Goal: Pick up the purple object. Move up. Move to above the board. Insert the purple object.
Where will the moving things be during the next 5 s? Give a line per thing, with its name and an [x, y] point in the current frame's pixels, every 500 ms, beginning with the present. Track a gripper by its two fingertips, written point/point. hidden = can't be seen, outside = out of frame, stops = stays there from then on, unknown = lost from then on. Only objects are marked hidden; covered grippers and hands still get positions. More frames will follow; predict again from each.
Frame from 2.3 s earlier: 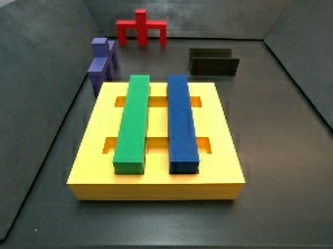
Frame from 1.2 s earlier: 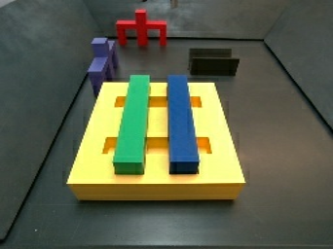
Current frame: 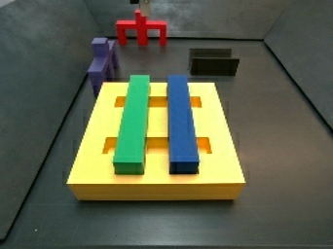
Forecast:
purple three-legged block: [103, 64] [103, 64] [103, 64] [103, 64] [103, 64] [103, 64] [103, 64] [103, 64] [100, 63] [98, 64] [97, 59]
robot gripper: [144, 5]/[145, 15] [128, 15]/[126, 27] [112, 24]/[106, 39] [104, 31]/[97, 47] [102, 36]/[94, 52] [102, 40]/[95, 54] [103, 44]/[98, 54] [104, 46]/[100, 55] [101, 44]/[97, 53] [99, 45]/[95, 54] [97, 40]/[93, 49]

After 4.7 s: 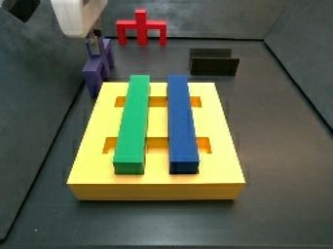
purple three-legged block: [98, 65] [96, 55] [86, 28] [76, 1] [168, 4] [195, 3] [177, 2] [161, 1] [154, 5] [167, 57] [163, 89]
robot gripper: [99, 46]/[95, 55] [96, 36]/[92, 45] outside outside outside outside outside outside outside [153, 50]/[191, 50] [146, 74]/[182, 73]

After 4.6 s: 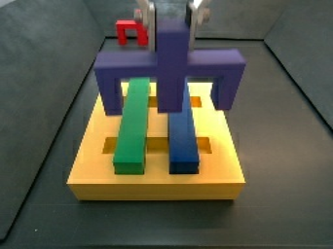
purple three-legged block: [170, 70] [161, 94] [156, 111] [158, 117] [158, 121] [158, 121] [157, 121] stops
robot gripper: [153, 50]/[191, 50] [144, 80]/[180, 79] [140, 100]/[174, 99] [142, 106]/[175, 105] [143, 110]/[175, 109] [142, 111]/[174, 110] [141, 112]/[173, 110] [140, 112]/[172, 110] stops

